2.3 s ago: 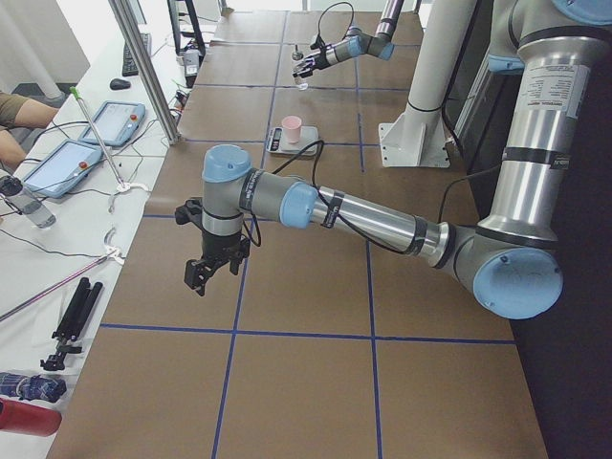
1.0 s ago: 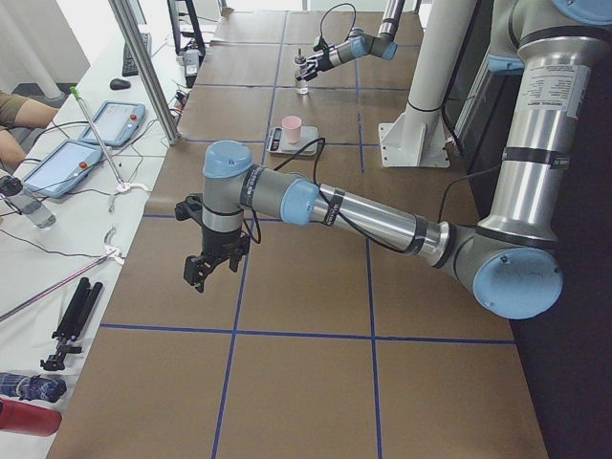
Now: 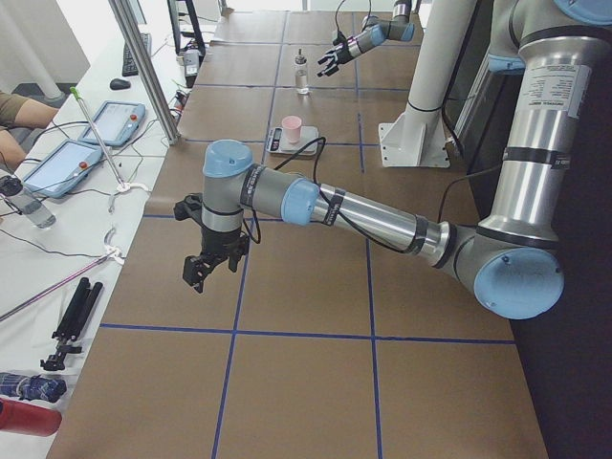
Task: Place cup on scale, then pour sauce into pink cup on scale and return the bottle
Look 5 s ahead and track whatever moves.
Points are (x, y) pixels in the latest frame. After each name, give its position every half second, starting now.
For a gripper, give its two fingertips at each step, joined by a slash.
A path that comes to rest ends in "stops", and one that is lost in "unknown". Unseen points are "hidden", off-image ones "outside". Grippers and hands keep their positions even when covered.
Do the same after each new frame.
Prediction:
robot's left gripper: (200, 290)/(231, 272) (200, 289)/(231, 271) (200, 290)/(231, 271) (199, 287)/(231, 269) (199, 284)/(230, 267) (199, 285)/(231, 267) (213, 299)/(242, 277) (249, 330)/(272, 302) (262, 343)/(283, 313) (264, 349)/(284, 317) (261, 337)/(277, 304)
robot's right gripper: (319, 76)/(319, 64) (324, 54)/(324, 43) (315, 38)/(316, 26) (307, 22)/(307, 10) (305, 9)/outside outside outside outside outside outside outside

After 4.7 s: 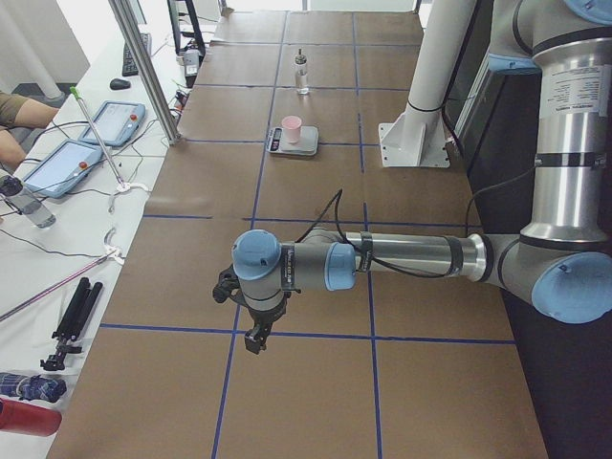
robot's left gripper: (263, 346)/(281, 314) (260, 330)/(275, 297) (259, 322)/(273, 290) (259, 324)/(273, 291) (260, 325)/(273, 291) (264, 326)/(273, 292) (264, 325)/(272, 291) (263, 323)/(272, 289) stops
robot's right gripper: outside outside (311, 6)/outside stops

